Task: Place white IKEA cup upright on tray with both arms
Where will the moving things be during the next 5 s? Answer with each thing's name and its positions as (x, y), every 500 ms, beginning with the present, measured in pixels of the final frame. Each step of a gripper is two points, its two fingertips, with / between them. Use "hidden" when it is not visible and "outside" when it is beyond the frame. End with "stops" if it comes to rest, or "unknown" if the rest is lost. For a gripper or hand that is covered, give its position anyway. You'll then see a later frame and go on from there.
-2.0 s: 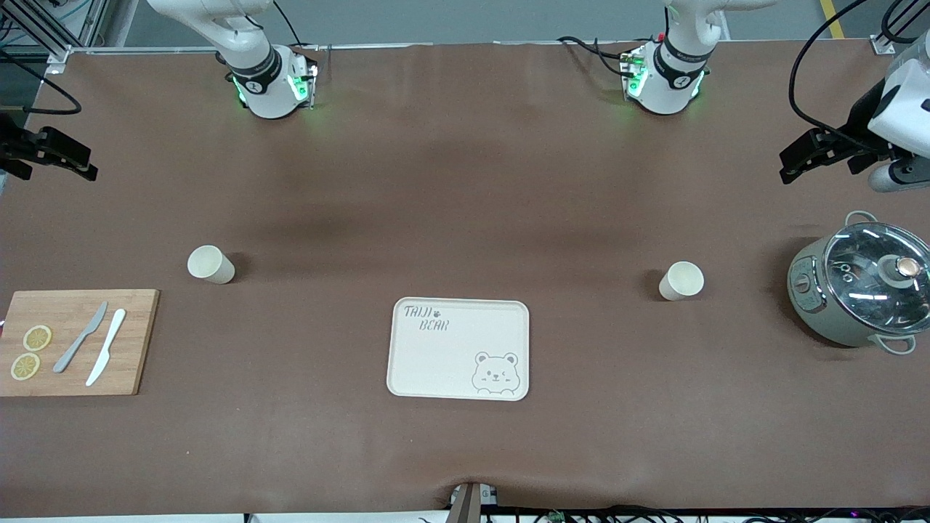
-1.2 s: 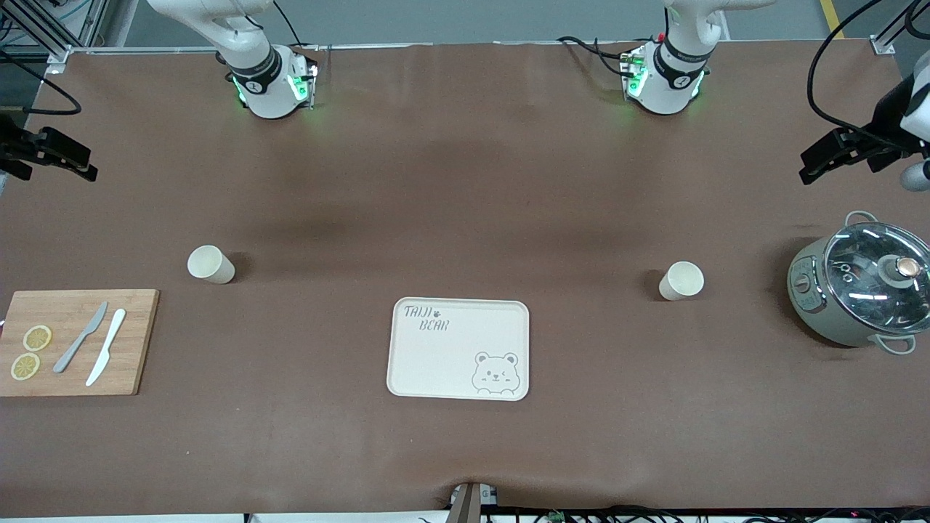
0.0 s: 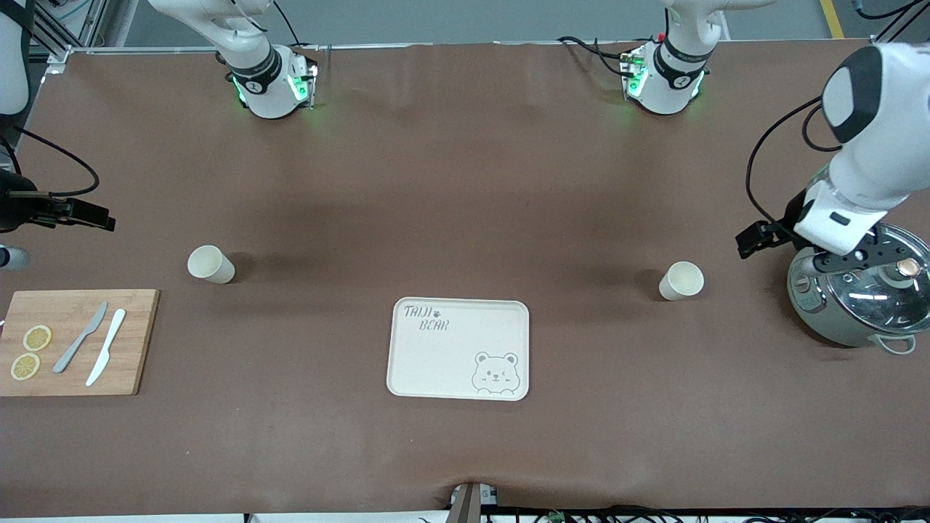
white cup: (682, 280) (682, 280) (682, 280) (682, 280) (681, 282) (680, 285) (659, 306) (614, 337) (567, 339) (537, 332) (509, 324)
robot's left gripper: (743, 254)/(792, 246) (711, 279)/(753, 272) (691, 286)/(730, 280) (685, 284)/(719, 279) (684, 281)/(704, 277) (691, 284)/(693, 283) (671, 306)/(672, 306) (626, 337)/(627, 337) (575, 337)/(576, 336) (543, 325)/(545, 324) (518, 322)/(519, 322)
robot's right gripper: (58, 223)/(112, 225) (79, 226)/(128, 231) (92, 231)/(139, 236) (119, 251)/(162, 256) (144, 258)/(183, 262) (157, 264)/(195, 268) (165, 261)/(202, 265) (180, 259)/(201, 262) (191, 261)/(193, 261) (199, 252)/(200, 252) (197, 247)/(198, 247)

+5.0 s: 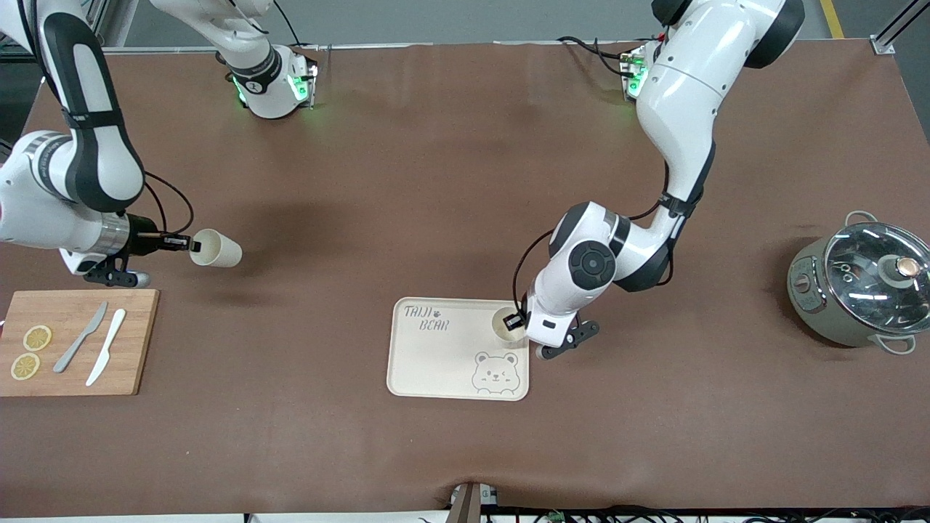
white cup: (217, 248) (198, 251) (220, 260) (267, 274) (337, 298) (417, 307) (419, 311) (416, 315) stops
robot's left gripper: (518, 322)/(519, 322) (515, 326)/(524, 322) (529, 332)/(566, 316) (614, 306)/(660, 287) (673, 264)/(724, 244) (737, 234)/(796, 219) (761, 212)/(822, 198) (773, 207)/(836, 193) (786, 191)/(848, 183) (781, 183)/(843, 175) (772, 184)/(830, 177)
robot's right gripper: (197, 247)/(198, 247) (174, 249)/(175, 250) (201, 254)/(202, 255) (249, 262)/(250, 263) (322, 285)/(324, 286) (411, 294)/(412, 295) (410, 306)/(411, 307) (409, 309)/(409, 309) (395, 303)/(411, 321) (396, 294)/(417, 328) (388, 287)/(409, 324)

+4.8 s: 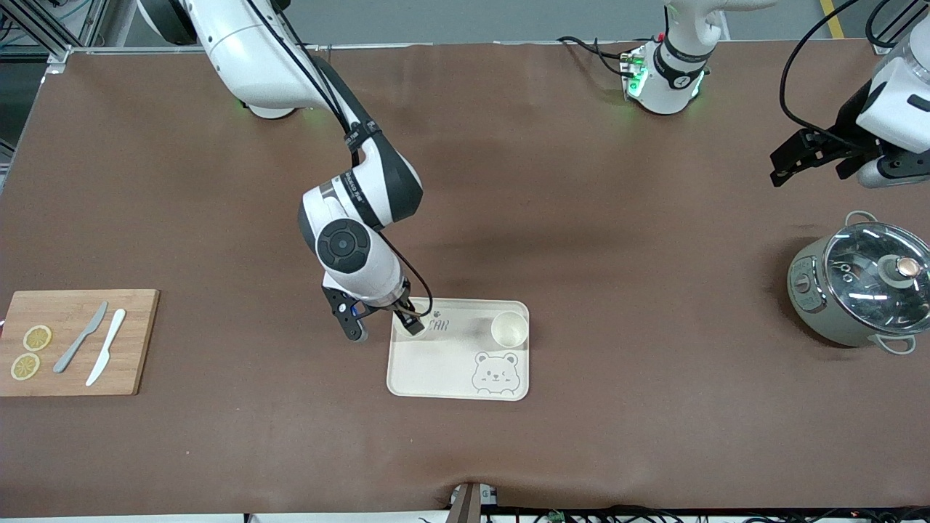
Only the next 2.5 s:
robot's right gripper: (395, 287)/(416, 322) (362, 288)/(382, 328) (225, 275)/(259, 308) (127, 262)/(172, 283) (48, 233)/(105, 236) (41, 179)/(101, 176)

